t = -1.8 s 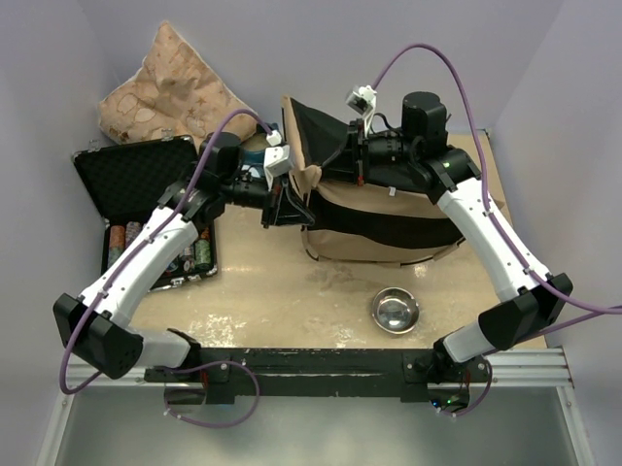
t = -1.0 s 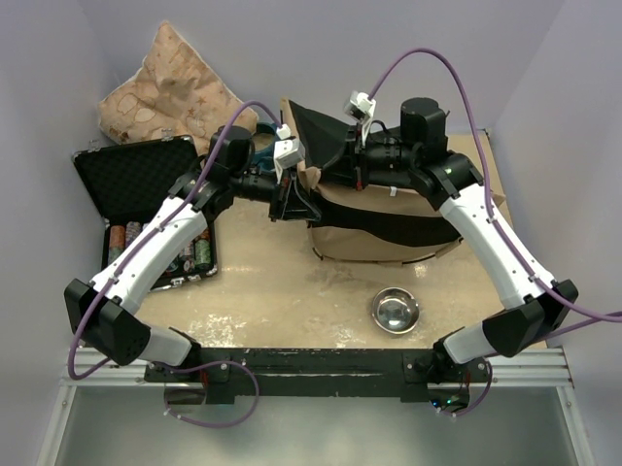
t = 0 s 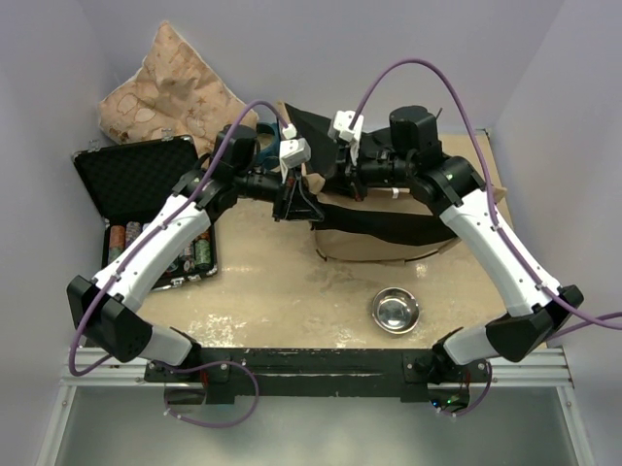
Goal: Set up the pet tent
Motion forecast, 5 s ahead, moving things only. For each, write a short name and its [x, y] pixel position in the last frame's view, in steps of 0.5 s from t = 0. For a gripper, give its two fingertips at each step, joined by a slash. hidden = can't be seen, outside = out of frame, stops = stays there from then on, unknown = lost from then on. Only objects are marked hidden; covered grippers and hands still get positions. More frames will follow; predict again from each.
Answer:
tan and black pet tent: [389, 185] [387, 187] [385, 188] [389, 187] [381, 175] [378, 171] [390, 169] [398, 160] [397, 136] [392, 136] [391, 134]
robot's left gripper: [324, 214]/[324, 216] [326, 214]/[326, 215] [320, 210]/[321, 212] [310, 197]/[311, 199] [277, 125]/[292, 145] [218, 101]/[244, 123] [285, 184]/[290, 225] [317, 164]/[331, 193] [303, 111]/[313, 118] [293, 96]/[304, 103] [296, 108]/[307, 114]
robot's right gripper: [317, 187]/[317, 186] [316, 187]/[316, 187] [315, 195]/[315, 194] [321, 187]/[335, 152] [384, 98]/[431, 63] [369, 180]/[401, 152] [381, 230]/[397, 194] [363, 182]/[379, 160] [350, 158]/[372, 125] [379, 208]/[389, 176] [374, 232]/[368, 202]

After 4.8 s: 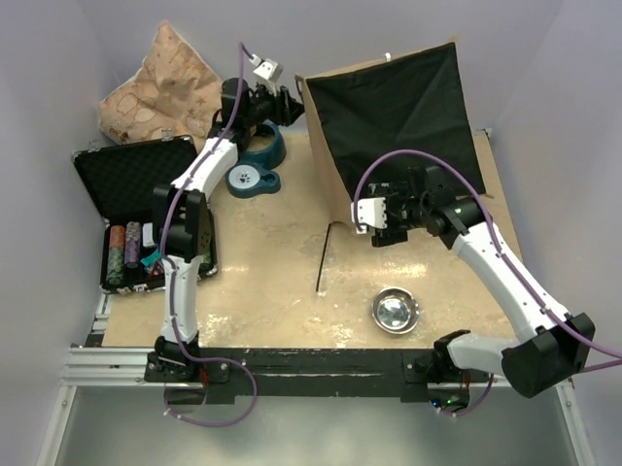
tan and black pet tent: [391, 135] [391, 134] [391, 133] [392, 132] [393, 132] [389, 151] [387, 168] [383, 167] [375, 161] [377, 160] [381, 157]
robot's left gripper: [295, 101]/[306, 107] [294, 108]/[305, 114] [293, 110]/[303, 115] [290, 113]/[305, 121] [245, 115]/[265, 144] [266, 195]/[270, 226] [270, 171]/[273, 194] [278, 171]/[278, 172] [280, 165]/[280, 166] [295, 161]/[295, 162] [313, 176]/[313, 176]
robot's right gripper: [380, 229]/[377, 196] [367, 230]/[361, 205] [360, 226]/[354, 199] [355, 204]/[354, 204] [351, 169]/[351, 169] [347, 164]/[347, 164] [344, 167]/[345, 166] [342, 174]/[345, 159] [342, 180]/[346, 155] [323, 168]/[323, 167] [315, 164]/[315, 164]

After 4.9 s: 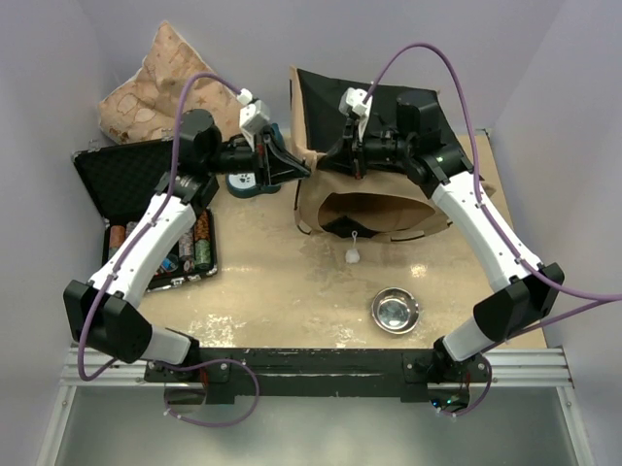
tan and black pet tent: [381, 157] [382, 154] [383, 151] [383, 147] [382, 144] [381, 142] [380, 142] [377, 140] [372, 135] [379, 143] [381, 144]
robot's left gripper: [310, 171]/[310, 172] [311, 182]/[311, 182] [311, 182]/[311, 183] [313, 185]/[313, 186] [318, 186]/[318, 187] [317, 186]/[318, 187] [315, 186]/[315, 187] [315, 186]/[316, 186] [318, 186]/[318, 187] [307, 187]/[310, 193] [306, 194]/[308, 199]

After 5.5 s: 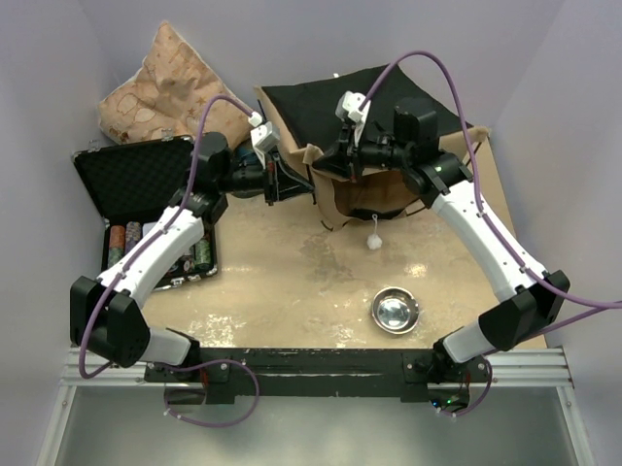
tan and black pet tent: [369, 142] [371, 140] [371, 138] [372, 138] [373, 137] [375, 137] [377, 146] [374, 157] [371, 150] [380, 131] [403, 115]
robot's left gripper: [314, 186]/[314, 187] [315, 195]/[315, 195] [316, 193]/[316, 193] [317, 191]/[317, 191] [316, 192]/[317, 192] [317, 195]/[317, 195] [316, 176]/[316, 177] [317, 158]/[317, 158] [319, 149]/[319, 149] [277, 53]/[284, 80] [263, 85]/[271, 107]
robot's right gripper: [313, 165]/[313, 164] [315, 167]/[320, 149] [305, 169]/[308, 150] [302, 175]/[303, 167] [301, 169]/[305, 148] [305, 173]/[307, 160] [312, 164]/[326, 130] [344, 202]/[360, 168] [335, 207]/[341, 196] [360, 132]/[362, 131] [375, 77]/[375, 79]

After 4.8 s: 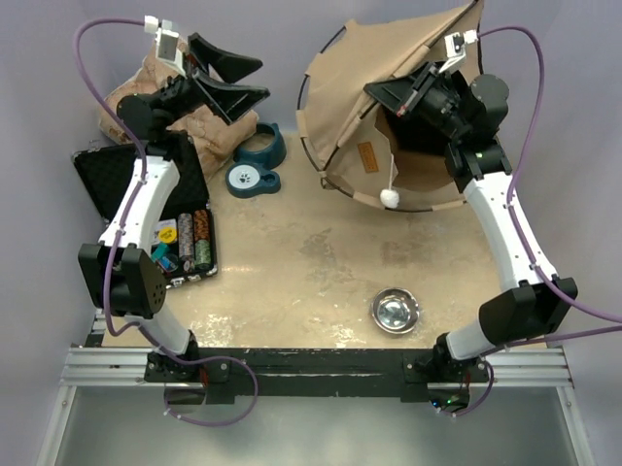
tan and black pet tent: [397, 112] [415, 123] [430, 134] [431, 135] [431, 135] [431, 135] [428, 114] [371, 74] [361, 128] [367, 124] [367, 121]
robot's left gripper: [260, 61]/[267, 87] [262, 116]/[275, 136] [279, 136]/[291, 156] [278, 150]/[291, 167] [277, 150]/[290, 166] [274, 150]/[288, 166] [274, 150]/[288, 166] [273, 145]/[287, 163] [283, 178]/[296, 210] [307, 189]/[321, 225] [327, 199]/[329, 205]
robot's right gripper: [367, 87]/[367, 87] [438, 118]/[434, 148] [456, 143]/[468, 164] [494, 175]/[537, 177] [373, 179]/[408, 156] [360, 199]/[387, 182] [383, 163]/[384, 163] [408, 105]/[409, 106] [406, 139]/[406, 140] [405, 149]/[406, 150] [404, 150]/[405, 151]

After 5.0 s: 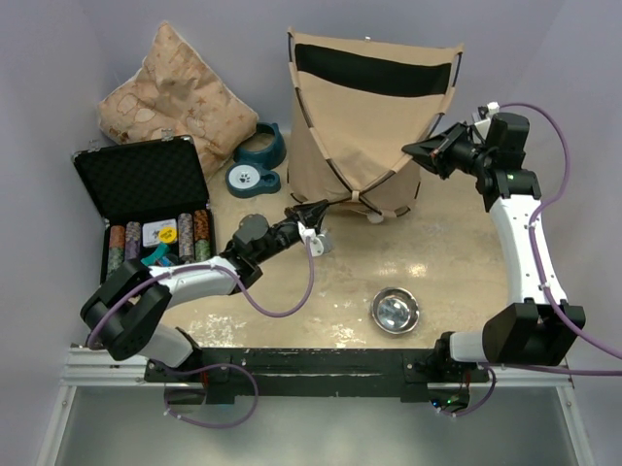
tan and black pet tent: [367, 121] [375, 141] [413, 177] stops
peach patterned cushion: [177, 102] [177, 102] [177, 102] [177, 102] [177, 102] [179, 103] [177, 105] [172, 84] [207, 28] [283, 163] [283, 262]
robot's left gripper: [327, 200]/[328, 204] [333, 179]/[334, 179] [379, 119]/[395, 147] [252, 82]/[282, 101] [141, 94]/[173, 94] [136, 77]/[168, 94] [160, 90]/[160, 91] [153, 66]/[153, 66] outside [280, 135]/[280, 135] [274, 195]/[269, 203]
robot's right gripper: [404, 150]/[405, 151] [433, 99]/[457, 115] [439, 136]/[477, 131] [444, 143]/[484, 133] [414, 129]/[452, 114] [415, 130]/[454, 115] [419, 130]/[458, 115] [413, 128]/[451, 112] [398, 106]/[434, 86] [390, 96]/[422, 76] [385, 134]/[413, 112]

